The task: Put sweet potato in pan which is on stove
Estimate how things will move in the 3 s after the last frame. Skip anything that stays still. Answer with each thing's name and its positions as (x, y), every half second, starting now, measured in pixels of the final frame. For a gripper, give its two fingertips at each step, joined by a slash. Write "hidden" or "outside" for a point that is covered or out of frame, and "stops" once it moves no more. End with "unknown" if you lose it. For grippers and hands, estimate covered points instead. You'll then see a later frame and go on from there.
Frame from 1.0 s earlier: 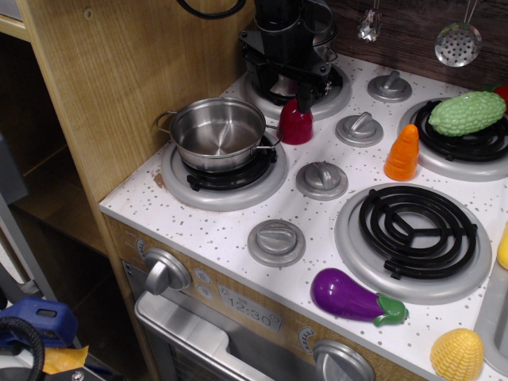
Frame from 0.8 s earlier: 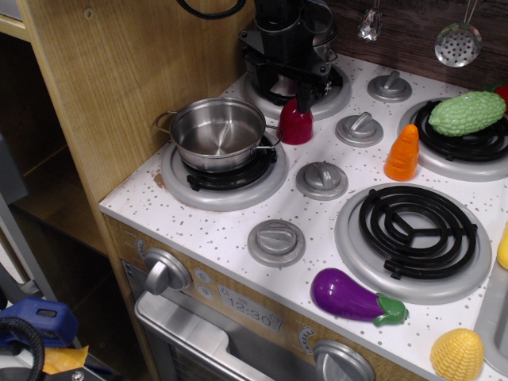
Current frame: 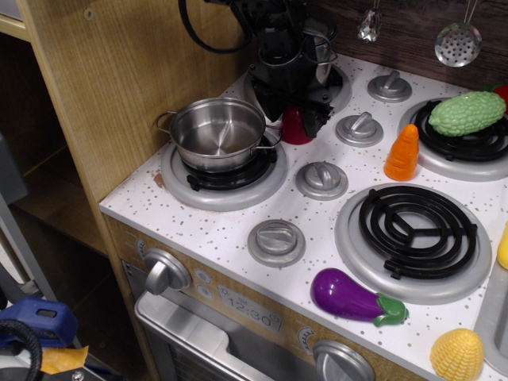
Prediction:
dark red toy sweet potato: (296, 123) (295, 118) (292, 109) (280, 82) (247, 98) (227, 114) (225, 135)
black robot gripper: (272, 120)/(311, 135) (273, 114)/(309, 130) (275, 104)/(308, 121) (263, 76)/(297, 94) (227, 93)/(264, 112) (207, 106)/(245, 124) (201, 118)/(247, 134)

